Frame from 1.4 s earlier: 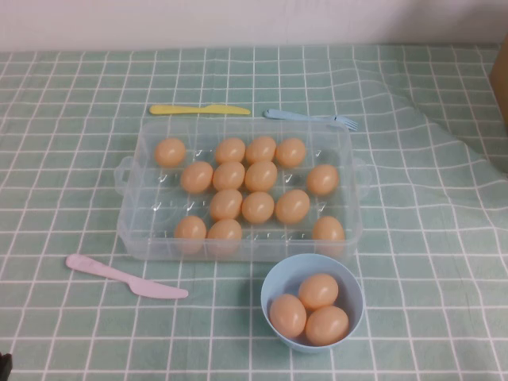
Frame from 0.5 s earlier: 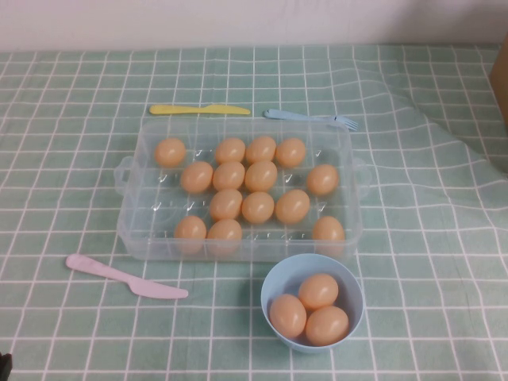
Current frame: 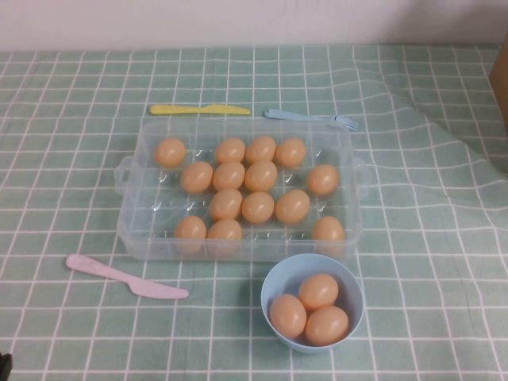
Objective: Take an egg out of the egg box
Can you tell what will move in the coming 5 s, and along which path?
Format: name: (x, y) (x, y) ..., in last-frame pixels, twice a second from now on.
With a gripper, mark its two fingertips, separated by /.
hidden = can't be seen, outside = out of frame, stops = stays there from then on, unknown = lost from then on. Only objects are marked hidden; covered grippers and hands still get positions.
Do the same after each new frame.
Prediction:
robot's right gripper: outside outside outside (503, 258)/(503, 258) (362, 217)/(363, 217) (305, 200)/(335, 190) (305, 205)/(337, 196) (309, 217)/(340, 207) (309, 224)/(340, 214) (311, 226)/(342, 215) (311, 233)/(342, 222)

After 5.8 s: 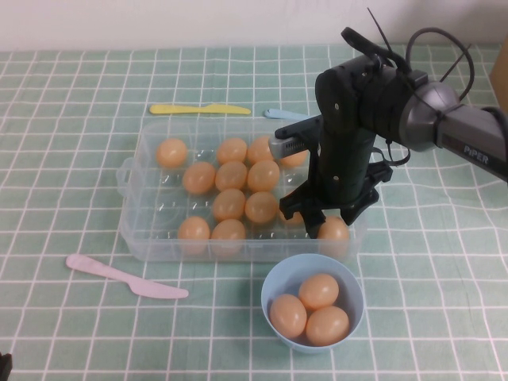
brown egg: (333, 235) (333, 221) (332, 208) (332, 194) (343, 245) (317, 294) (299, 290) (292, 281) (289, 277) stops
robot's right gripper: (314, 232)/(345, 220) (310, 238)/(341, 227) (313, 237)/(338, 228) (314, 193)/(341, 184) (325, 258)/(354, 243) (293, 293)/(321, 279) (280, 290)/(306, 277) (275, 293)/(310, 276) (308, 265)/(331, 253) (401, 275)/(402, 275) outside

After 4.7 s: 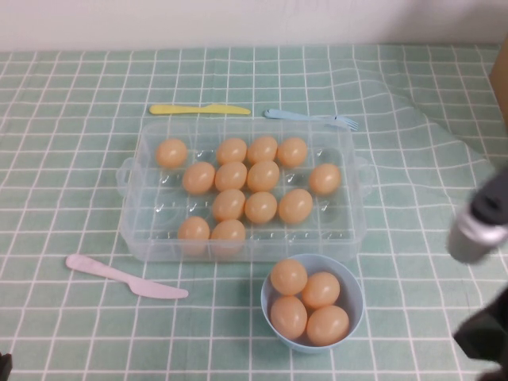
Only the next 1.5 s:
robot's right gripper: (467, 338)/(468, 338) (506, 364)/(506, 363) outside outside

